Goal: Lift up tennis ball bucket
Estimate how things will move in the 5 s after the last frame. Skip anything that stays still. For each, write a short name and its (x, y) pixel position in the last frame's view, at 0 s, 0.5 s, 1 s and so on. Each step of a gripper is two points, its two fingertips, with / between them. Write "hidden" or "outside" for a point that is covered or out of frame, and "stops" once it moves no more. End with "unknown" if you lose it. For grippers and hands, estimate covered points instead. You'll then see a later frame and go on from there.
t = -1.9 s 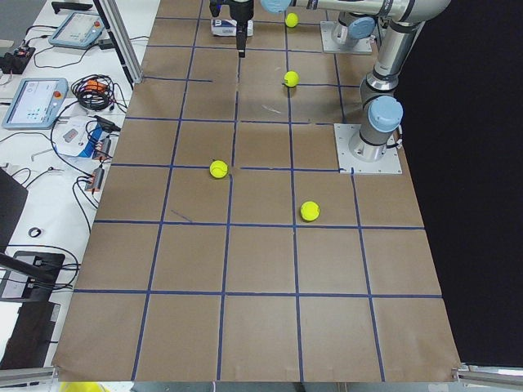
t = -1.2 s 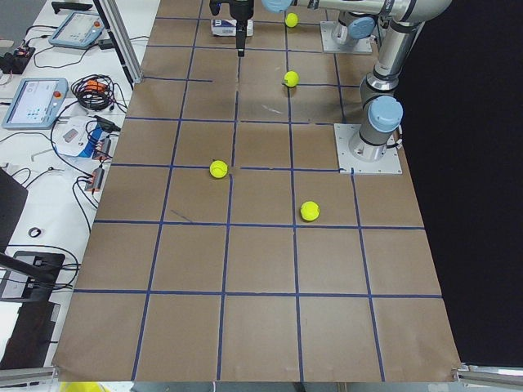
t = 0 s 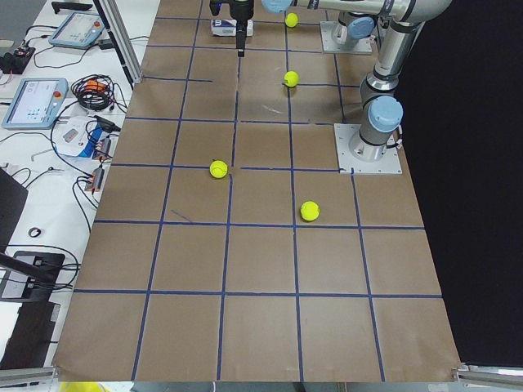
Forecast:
white tennis ball can: (232, 28) (232, 28) (232, 28) (232, 28) (232, 28) (232, 28) (231, 27) (229, 26) (218, 33) (205, 44) (208, 67)
robot's right gripper: outside outside outside (232, 6)/outside (231, 17)/(231, 6) (231, 26)/(231, 16) (233, 33)/(234, 23) (233, 32)/(233, 25) (223, 31)/(219, 24) (213, 49)/(203, 43) (216, 73)/(203, 69)

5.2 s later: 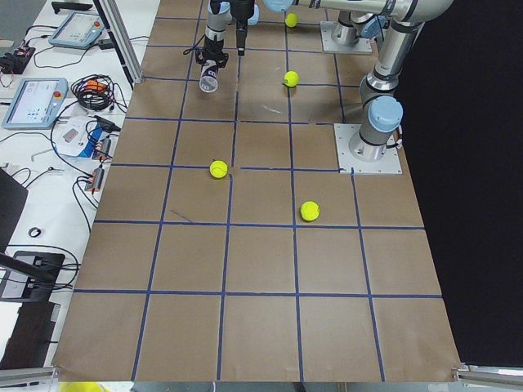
white tennis ball can: (209, 76) (209, 76) (208, 77) hidden hidden hidden hidden (207, 75) (207, 75) (206, 68) (205, 60)
robot's left gripper: (241, 56)/(243, 40) (241, 56)/(243, 40) (237, 62)/(238, 46) (205, 89)/(203, 70) (185, 101)/(182, 80) (194, 100)/(191, 80) (203, 100)/(200, 80) (206, 93)/(203, 76) (205, 78)/(204, 74) (203, 61)/(203, 60) (204, 45)/(204, 44)
robot's right gripper: (216, 74)/(203, 71) (216, 72)/(202, 70) (218, 68)/(199, 65) (211, 56)/(193, 50) (207, 23)/(191, 12) outside outside stops

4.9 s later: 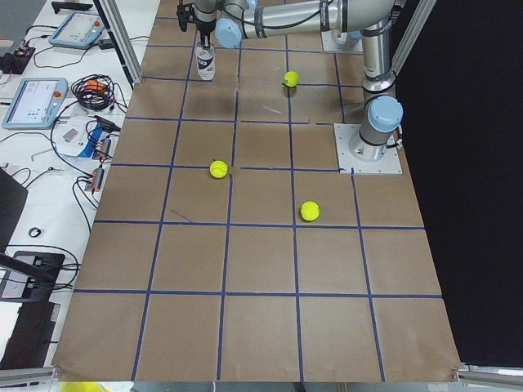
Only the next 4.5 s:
white tennis ball can: (205, 62) (204, 65) (204, 74) (206, 81) stops
robot's left gripper: (204, 48)/(204, 47) (201, 44)/(201, 44) (202, 57)/(202, 57) (203, 61)/(204, 59) (203, 55)/(208, 45) (227, 47)/(231, 36) (242, 57)/(244, 43) (238, 56)/(241, 41) (238, 58)/(241, 44) (242, 59)/(245, 45)

